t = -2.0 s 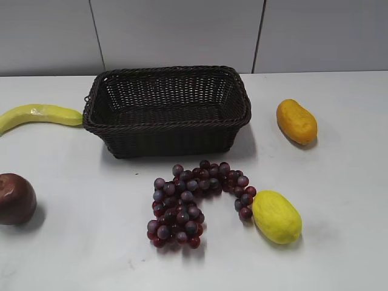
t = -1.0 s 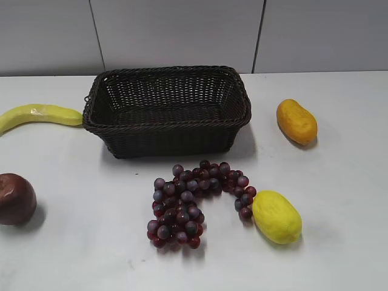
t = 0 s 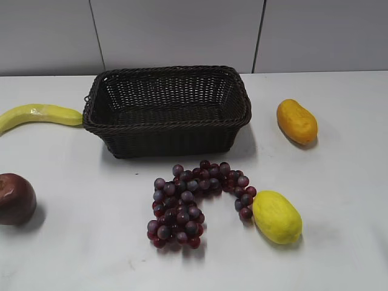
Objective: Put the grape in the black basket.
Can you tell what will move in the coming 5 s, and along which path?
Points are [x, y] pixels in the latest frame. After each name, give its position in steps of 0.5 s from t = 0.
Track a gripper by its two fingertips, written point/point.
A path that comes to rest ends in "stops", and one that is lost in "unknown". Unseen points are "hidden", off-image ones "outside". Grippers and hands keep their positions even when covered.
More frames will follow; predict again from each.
bunch of purple grapes: [195, 202] [195, 202] [195, 202] [195, 202] [195, 202] [195, 202] [196, 202] [195, 203] [163, 154] [142, 34] [161, 1]
robot's right gripper: outside [346, 142]/[383, 145] [261, 142]/[296, 137] [181, 174]/[216, 157] [164, 207]/[205, 188] [156, 212]/[196, 199] [156, 218]/[191, 209] [166, 217]/[184, 213] [151, 168]/[171, 162] [119, 13]/[143, 10] outside

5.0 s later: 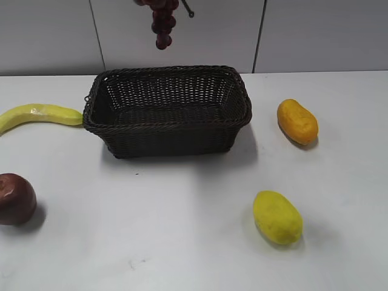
bunch of purple grapes: [159, 0] [182, 17] [179, 53] [175, 88] [175, 102] [177, 103] stops
robot's right gripper: outside [166, 12]/[183, 7] [164, 79]/[178, 75] [167, 96]/[193, 91] [173, 11]/[208, 5] outside [348, 33]/outside outside outside outside outside

